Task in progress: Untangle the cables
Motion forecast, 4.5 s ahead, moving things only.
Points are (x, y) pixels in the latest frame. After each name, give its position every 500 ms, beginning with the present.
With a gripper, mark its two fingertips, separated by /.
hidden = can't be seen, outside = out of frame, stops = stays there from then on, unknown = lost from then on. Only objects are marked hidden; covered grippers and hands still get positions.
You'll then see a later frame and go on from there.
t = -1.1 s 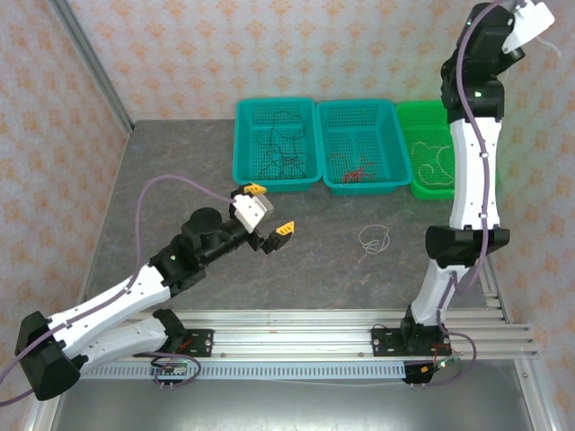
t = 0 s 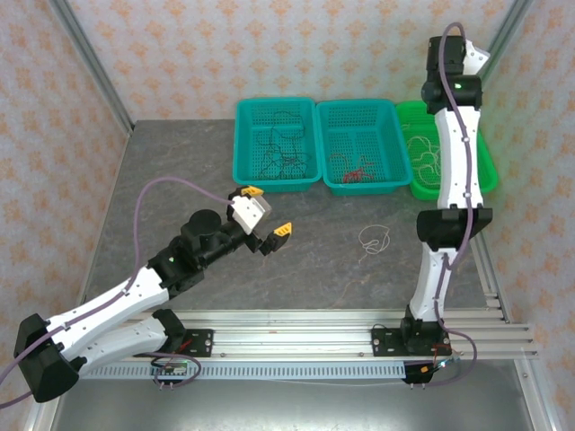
white cable: (374, 242) (374, 242) (374, 242) (374, 242) (380, 224) (406, 178) (438, 152) (431, 168) stops
robot's left gripper: (263, 193)/(289, 222) (277, 200)/(300, 229) (281, 199)/(303, 227) (287, 200)/(307, 231) (290, 195)/(310, 227) (291, 193)/(311, 225) (276, 188)/(301, 218) (223, 183)/(259, 193) (164, 200)/(199, 197) (171, 207)/(202, 205)
robot's right gripper: (446, 85)/(468, 97) (424, 145)/(451, 157) (389, 224)/(408, 237) (381, 230)/(392, 237) (392, 226)/(392, 226) (425, 175)/(425, 175) (460, 149)/(460, 149) (450, 144)/(458, 162) (409, 201)/(432, 213) (398, 201)/(428, 212)

